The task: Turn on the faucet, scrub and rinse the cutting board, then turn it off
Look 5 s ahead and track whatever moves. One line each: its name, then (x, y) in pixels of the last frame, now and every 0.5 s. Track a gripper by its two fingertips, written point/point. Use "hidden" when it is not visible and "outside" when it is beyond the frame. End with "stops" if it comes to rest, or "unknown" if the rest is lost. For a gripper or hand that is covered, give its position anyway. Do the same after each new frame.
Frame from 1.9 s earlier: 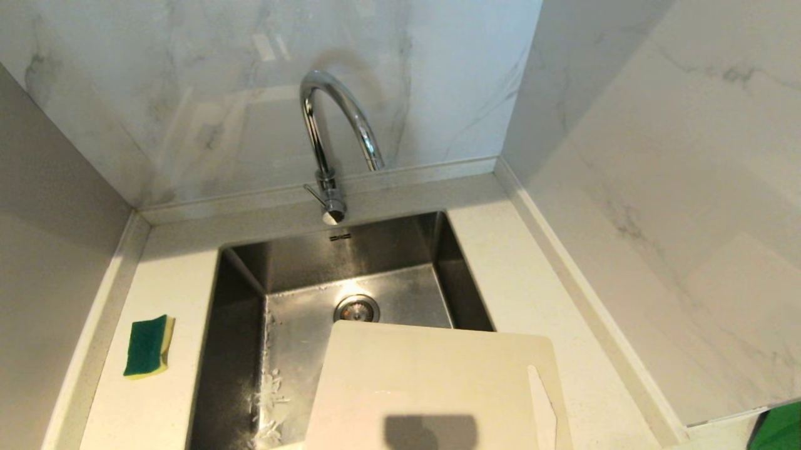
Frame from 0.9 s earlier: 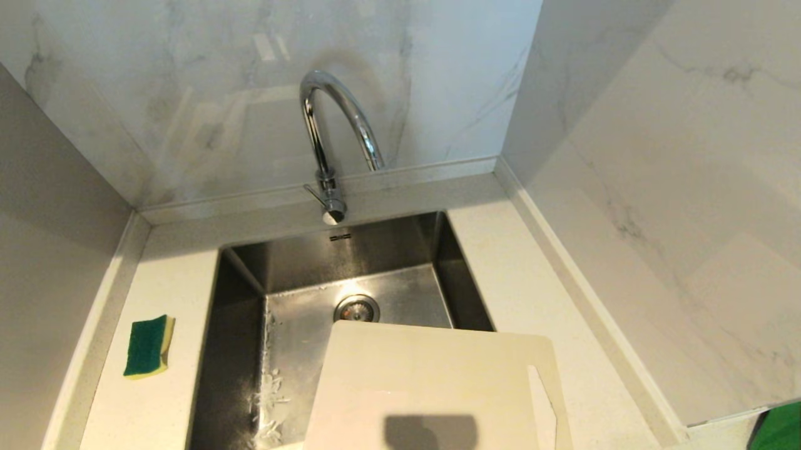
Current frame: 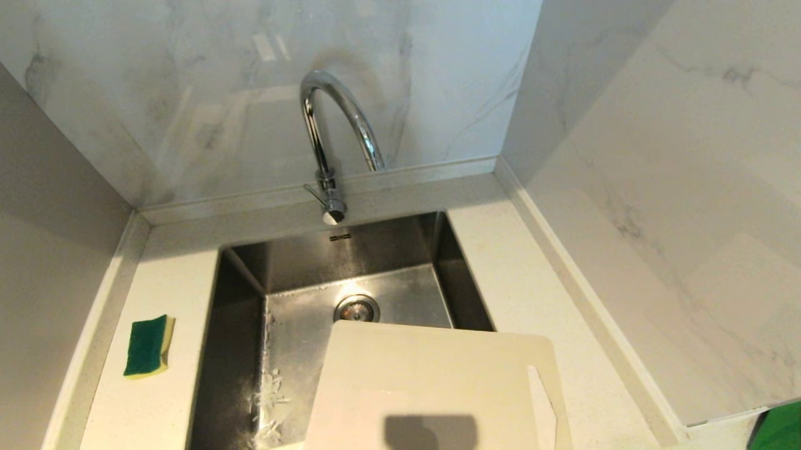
robot's left gripper: outside outside (105, 249)/(106, 249) (223, 197)/(224, 196) (262, 198)/(262, 198) (273, 189)/(274, 189) (290, 180)/(290, 180) (313, 188)/(313, 188) (315, 198)/(316, 197) (310, 193)/(311, 193) (276, 179)/(277, 178)

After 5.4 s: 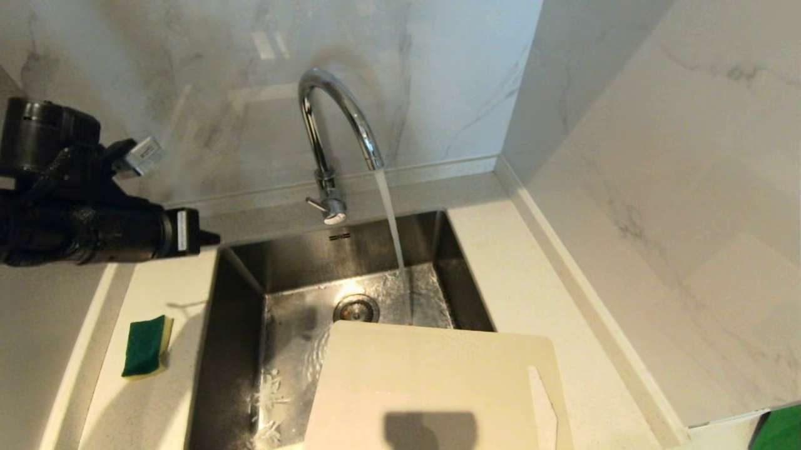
green and yellow sponge: (148, 346) (148, 346) (148, 346) (148, 346) (148, 346) (148, 346) (148, 346) (133, 334) (116, 320) (39, 312) hidden
robot's left gripper: (221, 245)/(222, 245) (151, 346)/(152, 346) (109, 383)/(141, 381) (111, 376)/(166, 361) (118, 382)/(177, 360) (125, 369)/(183, 347) (139, 370)/(175, 357) (152, 365)/(154, 364) (131, 341)/(133, 341) (23, 344)/(25, 344) outside

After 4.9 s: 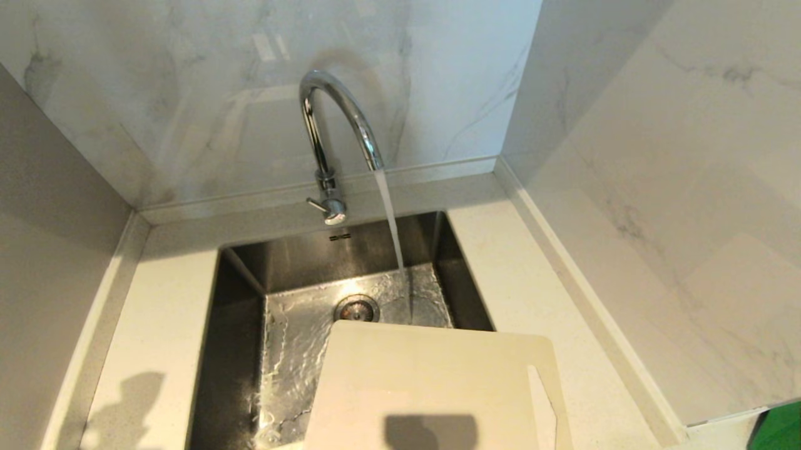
chrome faucet handle: (319, 206) (319, 206) (319, 206) (319, 206) (319, 206) (319, 206) (319, 206) (319, 206) (319, 206) (325, 187) (332, 166)
beige cutting board: (438, 395) (438, 395) (438, 395) (438, 395) (438, 395) (438, 395) (438, 395) (438, 395) (438, 395) (438, 370) (438, 340)

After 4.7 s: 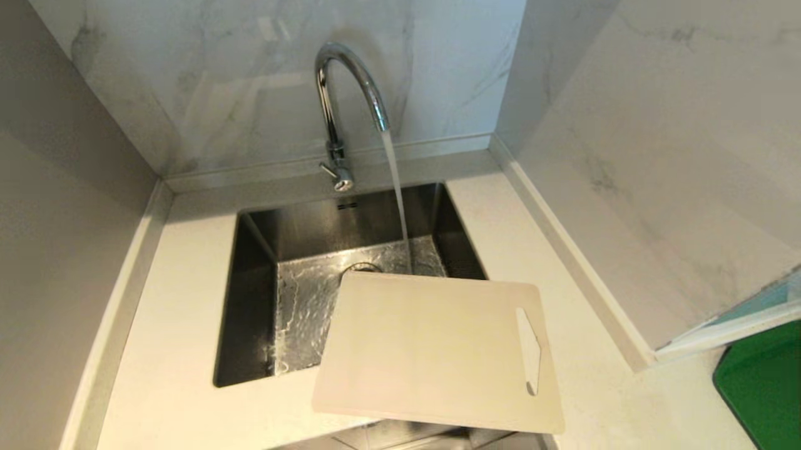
chrome faucet handle: (330, 172) (334, 161) (337, 151) stops
beige cutting board: (438, 351) (437, 330) (437, 311) stops
robot's right gripper: outside outside outside outside outside (797, 432)/(800, 433) (656, 375)/(658, 376) (605, 370)/(633, 384) (562, 348)/(611, 376) (504, 333)/(555, 369) (487, 324)/(537, 359)

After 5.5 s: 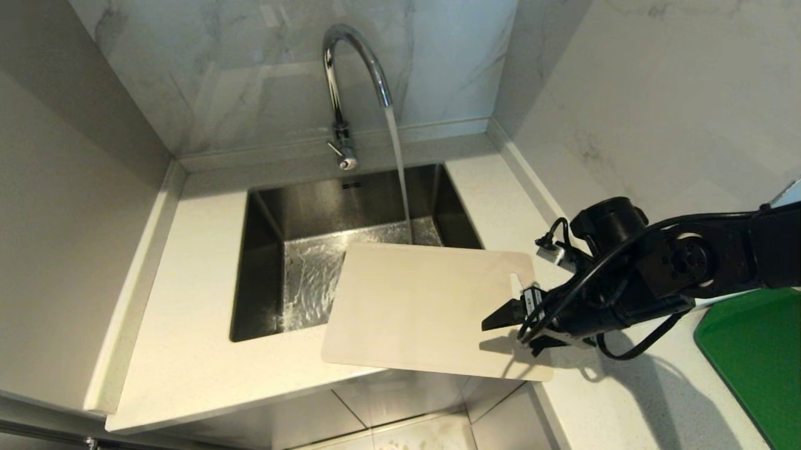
robot's right gripper: (484, 328)/(533, 343) (482, 343)/(528, 348) (483, 359)/(528, 358) (478, 336)/(521, 336) (483, 335)/(525, 334) (493, 347)/(535, 347) (492, 362)/(533, 364) (490, 348)/(530, 349) (486, 345)/(525, 347) (483, 364)/(521, 366) (475, 362)/(514, 360)

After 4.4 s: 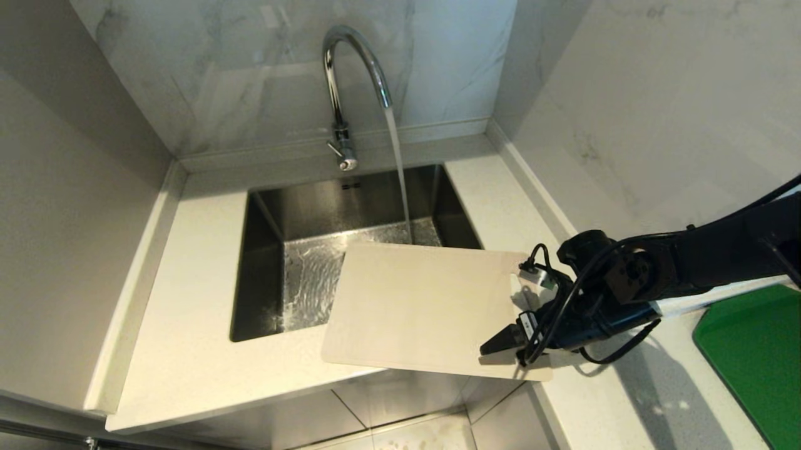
beige cutting board: (437, 311) (437, 311) (437, 311) (437, 311) (439, 314) (440, 327) (435, 335) stops
robot's right gripper: (484, 357)/(523, 359) (475, 369)/(514, 367) (486, 333)/(524, 333) (491, 335)/(528, 337) (490, 349)/(526, 349) (485, 379)/(521, 376) (468, 388)/(507, 385) (465, 389)/(504, 387) (460, 382)/(500, 381) (483, 360)/(526, 364) (541, 379)/(604, 403)

